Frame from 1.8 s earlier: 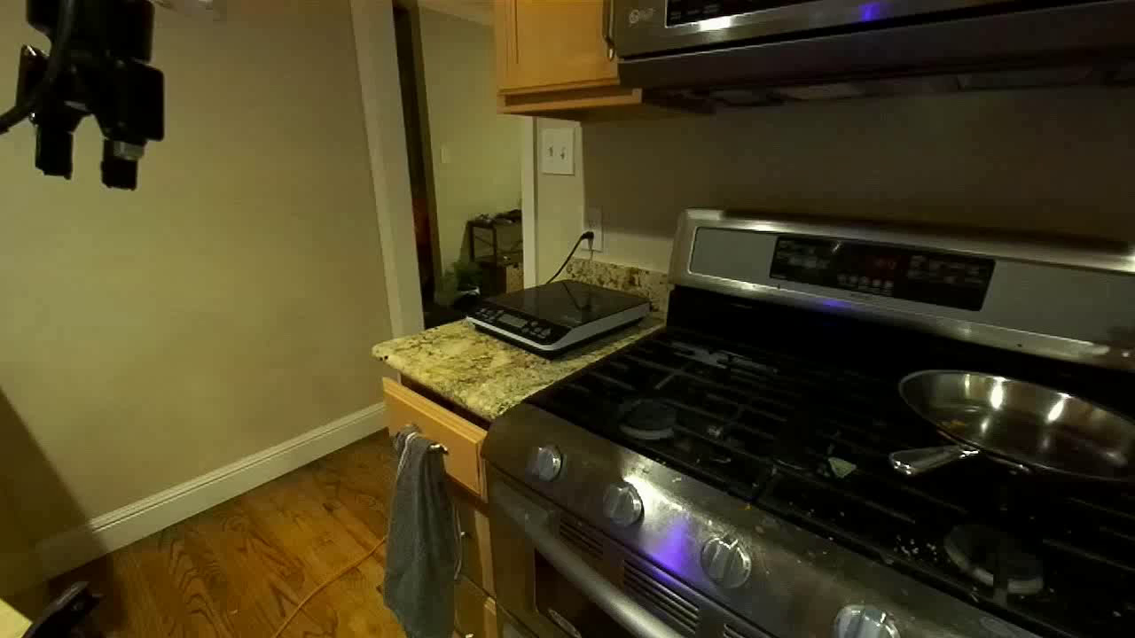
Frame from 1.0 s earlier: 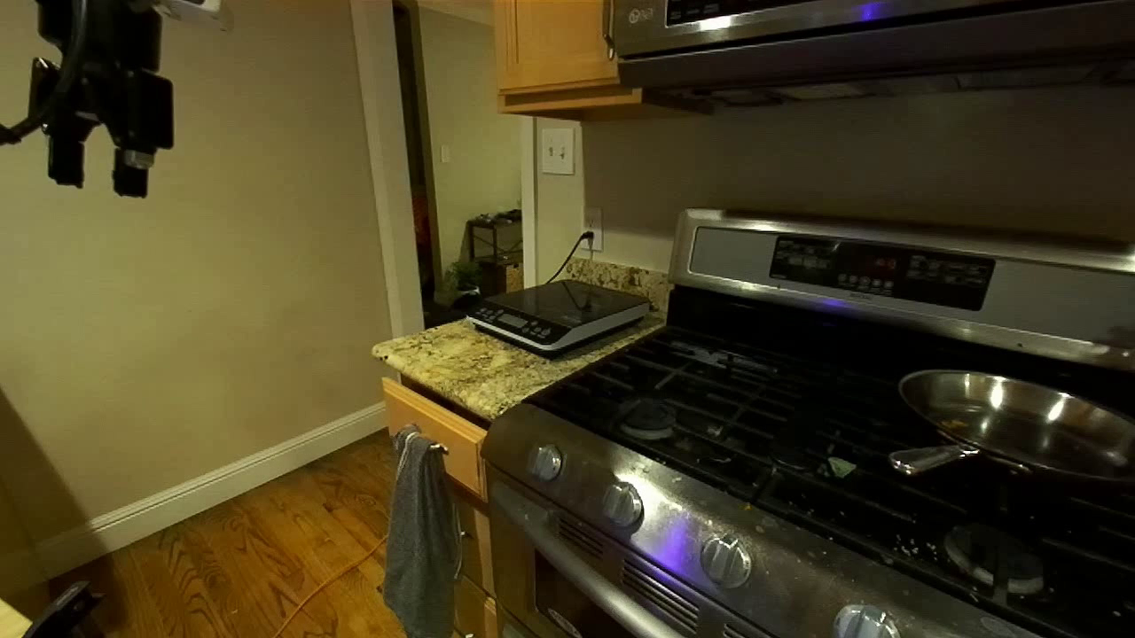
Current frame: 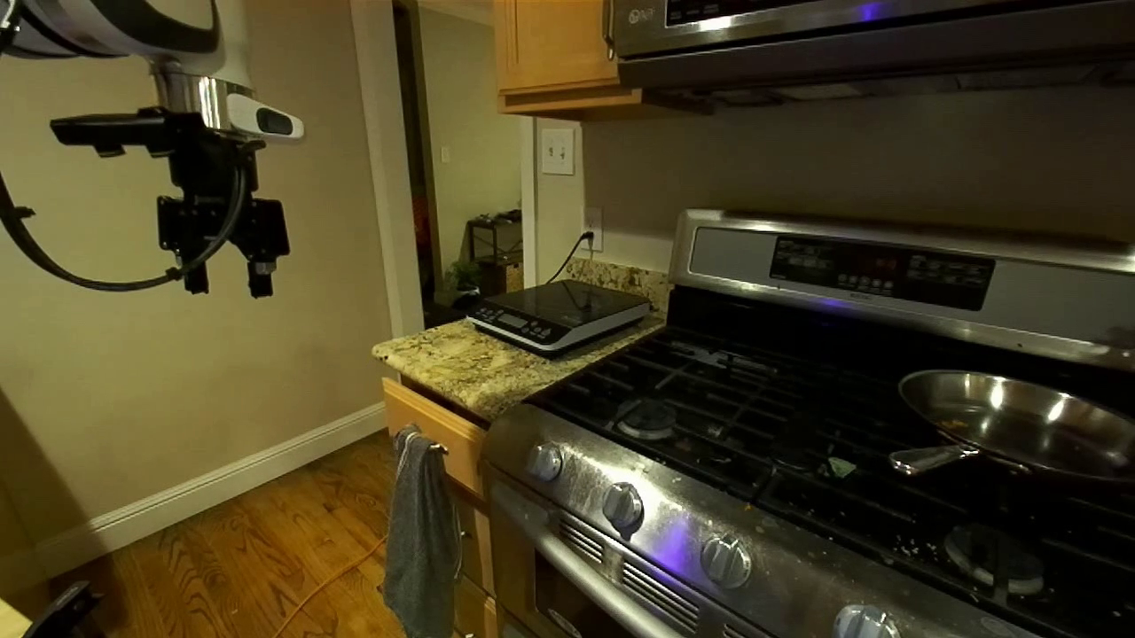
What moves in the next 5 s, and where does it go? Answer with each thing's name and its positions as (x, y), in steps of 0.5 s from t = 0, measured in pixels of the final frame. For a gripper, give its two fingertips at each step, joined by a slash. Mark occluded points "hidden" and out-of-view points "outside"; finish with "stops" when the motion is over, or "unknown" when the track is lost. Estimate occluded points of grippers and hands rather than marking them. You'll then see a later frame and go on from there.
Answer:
gripper: (265, 293)/(205, 289) (267, 294)/(208, 290) (313, 341)/(255, 336) (351, 381)/(293, 382) (352, 379)/(295, 380) (365, 392)/(308, 397) (388, 410)/(333, 415) (396, 409)/(343, 415) (394, 424)/(342, 432) (397, 441)/(347, 455) (410, 431)/(363, 451)

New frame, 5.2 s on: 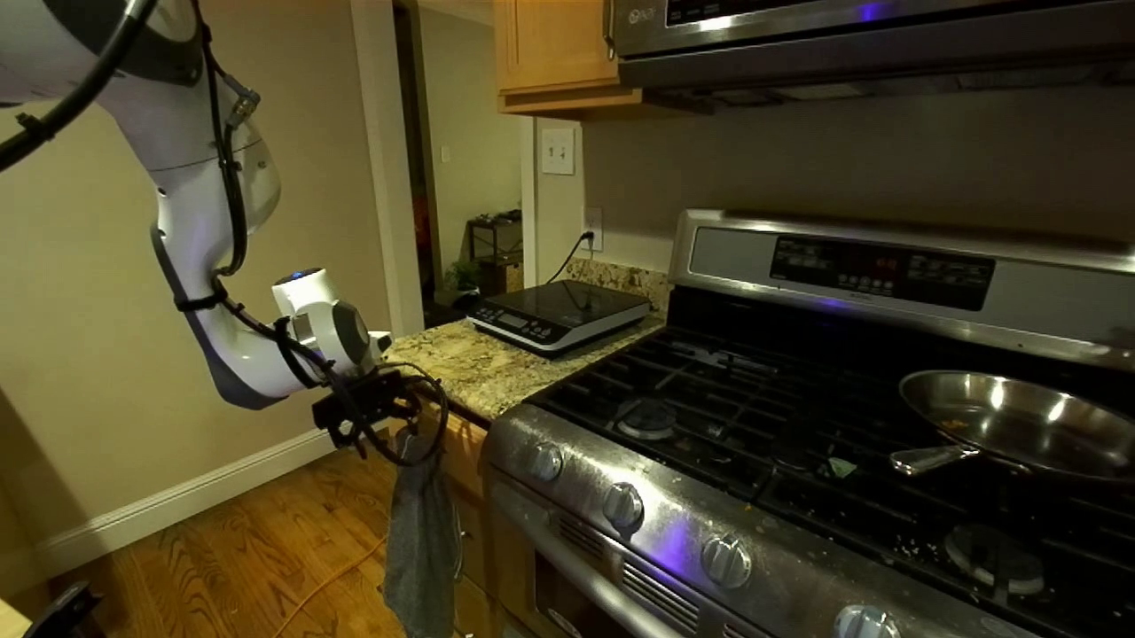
wooden knife drawer: (438, 436) (438, 436) (438, 436) (438, 436) (436, 440) (430, 446) (424, 452) (422, 453) (413, 458) (395, 468) (383, 475)
grey dish towel: (420, 539) (420, 539) (420, 539) (418, 539) (415, 542) (397, 549) (381, 555) (379, 556) (365, 562) (325, 575) (308, 581)
gripper: (413, 432)/(368, 454) (422, 432)/(380, 458) (422, 436)/(393, 455) (422, 437)/(411, 444) (416, 440)/(405, 448) (388, 453)/(377, 460) (383, 456)/(371, 463) (385, 454)/(374, 461) (366, 463)/(355, 471) (320, 485)/(308, 494) (292, 482)/(257, 506)

